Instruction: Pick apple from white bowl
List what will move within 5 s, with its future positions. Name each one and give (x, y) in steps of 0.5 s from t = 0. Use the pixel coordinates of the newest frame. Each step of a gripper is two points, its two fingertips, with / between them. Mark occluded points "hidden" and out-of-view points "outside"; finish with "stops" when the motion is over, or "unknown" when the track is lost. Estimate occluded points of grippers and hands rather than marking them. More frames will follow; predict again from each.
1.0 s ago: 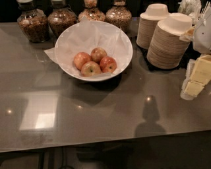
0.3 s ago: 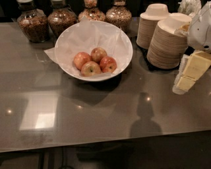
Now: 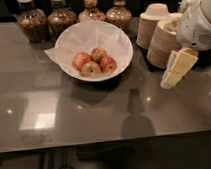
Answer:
robot gripper with yellow fingers: (166, 86)/(165, 28) (157, 84)/(158, 26) (153, 83)/(155, 26) (136, 76)/(138, 23) (126, 71)/(127, 24) (120, 68)/(121, 28) (116, 67)/(118, 31) (113, 67)/(115, 34) (111, 68)/(113, 38) (109, 69)/(110, 42) (106, 71)/(108, 45)

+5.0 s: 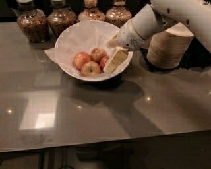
red apple: (108, 65) (108, 65) (108, 65) (108, 65) (108, 65) (107, 64) (107, 64) (106, 65) (106, 65) (105, 60) (106, 54)
mottled red-green apple: (99, 55) (99, 55) (99, 55) (99, 55) (99, 55) (97, 55) (96, 55) (96, 55) (96, 55) (97, 57) (103, 61)
robot gripper with yellow fingers: (106, 71)/(108, 45) (107, 71)/(109, 47) (108, 72)/(110, 49) (109, 73)/(111, 51) (108, 73)/(110, 51) (106, 74)/(109, 53) (103, 74)/(107, 55) (104, 72)/(106, 56) (104, 72)/(106, 56) (103, 70)/(105, 51) (103, 65)/(105, 45)

